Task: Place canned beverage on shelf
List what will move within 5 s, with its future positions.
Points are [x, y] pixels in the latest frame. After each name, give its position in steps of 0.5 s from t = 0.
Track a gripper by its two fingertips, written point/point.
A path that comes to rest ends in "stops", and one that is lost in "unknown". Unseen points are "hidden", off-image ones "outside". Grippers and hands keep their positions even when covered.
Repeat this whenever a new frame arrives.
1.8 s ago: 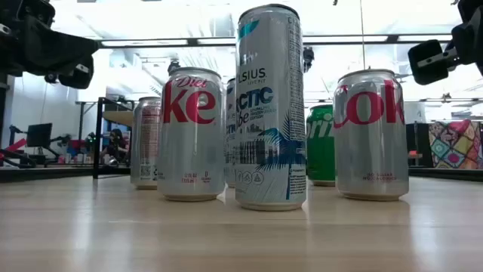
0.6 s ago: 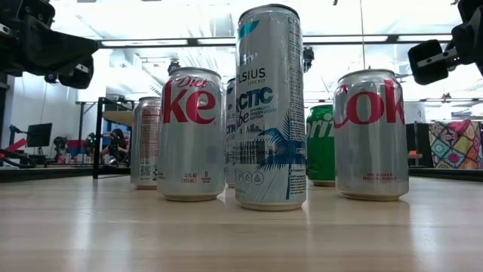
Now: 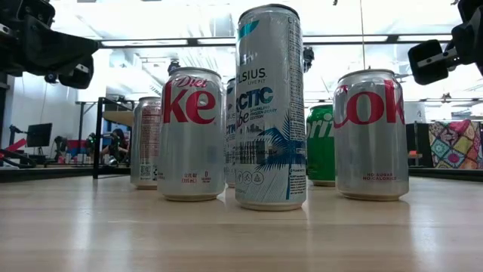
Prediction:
robot's left gripper: [96, 48]/[96, 48] [96, 37]/[96, 37] outside outside outside outside outside outside outside outside outside
robot's right gripper: outside [479, 18]/[479, 18] [368, 76]/[368, 76] [357, 69]/[357, 69] [342, 57]/[342, 57] [338, 62]/[338, 62] [330, 73]/[330, 73] [326, 77]/[326, 77] [324, 78]/[324, 78] [318, 76]/[318, 76] [319, 74]/[320, 78]

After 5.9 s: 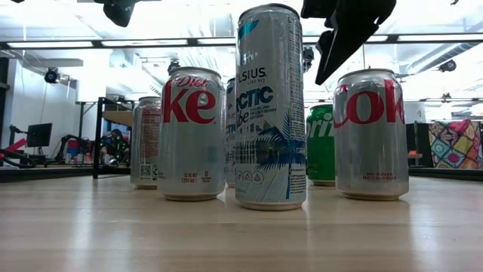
green Sprite can: [326, 145] [326, 145] [326, 145] [327, 145] [328, 145] [323, 113] hidden hidden hidden hidden hidden
robot's right gripper: [328, 73]/[318, 84] [326, 96]/[318, 102] [327, 101]/[320, 106] [329, 127]/[321, 127] [331, 131]/[325, 132] [324, 103]/[321, 107] [310, 68]/[310, 75] [286, 47]/[288, 56] [269, 40]/[274, 47] [252, 52]/[258, 56] [248, 59]/[255, 62]

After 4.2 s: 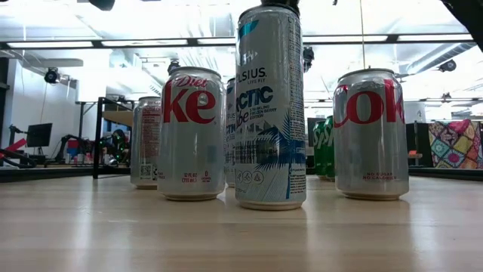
robot's right gripper: [261, 42]/[267, 48] [251, 58]/[257, 61] [248, 65]/[255, 67] [248, 73]/[255, 74] [247, 75]/[254, 76] [247, 75]/[254, 76] [244, 74]/[251, 76] [240, 73]/[247, 75] [236, 71]/[244, 74] [231, 69]/[241, 72] [224, 67]/[235, 71]

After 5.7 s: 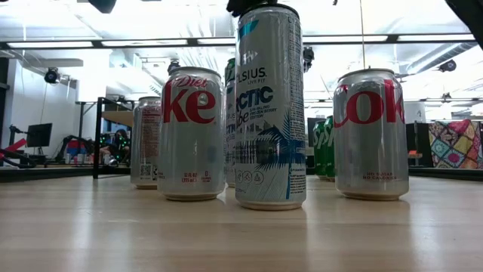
green Sprite can: [239, 85] [239, 85] [239, 85] [239, 85] [238, 86] [235, 86] [224, 85] [223, 85] [219, 86] stops
robot's left gripper: outside outside outside outside outside outside outside outside outside outside [185, 12]/[185, 12]
robot's right gripper: [229, 14]/[233, 18] [240, 40]/[240, 40] [249, 67]/[249, 67] [248, 75]/[248, 75] [251, 78]/[251, 78] [252, 77]/[252, 77] [238, 78]/[238, 78] [246, 80]/[246, 80] [229, 84]/[229, 84] [233, 84]/[233, 84] [249, 66]/[249, 66]

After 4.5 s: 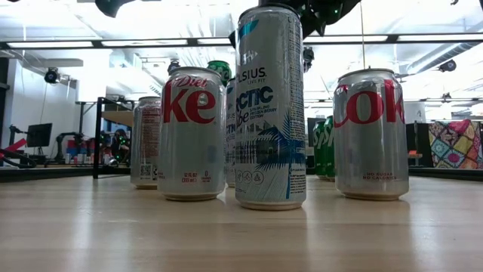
robot's left gripper: outside [185, 12]/[185, 12] [233, 51]/[233, 51] [233, 72]/[233, 72] [229, 74]/[229, 74] [222, 78]/[222, 78] [220, 81]/[220, 81] [205, 59]/[205, 59] [175, 39]/[175, 39] [152, 13]/[152, 13] [148, 15]/[148, 15]
robot's right gripper: [233, 84]/[233, 84] [249, 66]/[249, 66] [265, 47]/[265, 47] [268, 43]/[268, 43] [265, 53]/[265, 53] [264, 61]/[264, 61] [261, 66]/[261, 66] [249, 50]/[249, 50] [229, 58]/[229, 58] [222, 77]/[222, 77] [226, 79]/[226, 79]

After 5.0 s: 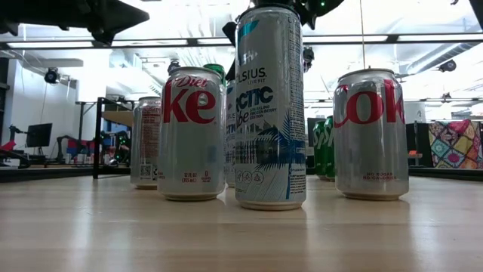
robot's left gripper: [148, 15]/[148, 15] [148, 13]/[148, 13] [149, 13]/[149, 13] [149, 14]/[149, 14] [151, 15]/[151, 15] [151, 14]/[151, 14] [166, 26]/[166, 26] [196, 54]/[196, 54] [206, 85]/[206, 85] [208, 90]/[208, 90] [205, 92]/[205, 92]
robot's right gripper: [226, 79]/[226, 79] [221, 79]/[221, 79] [219, 87]/[219, 87] [213, 88]/[213, 88] [207, 84]/[207, 84] [209, 82]/[209, 82] [226, 64]/[226, 64] [238, 57]/[238, 57] stops

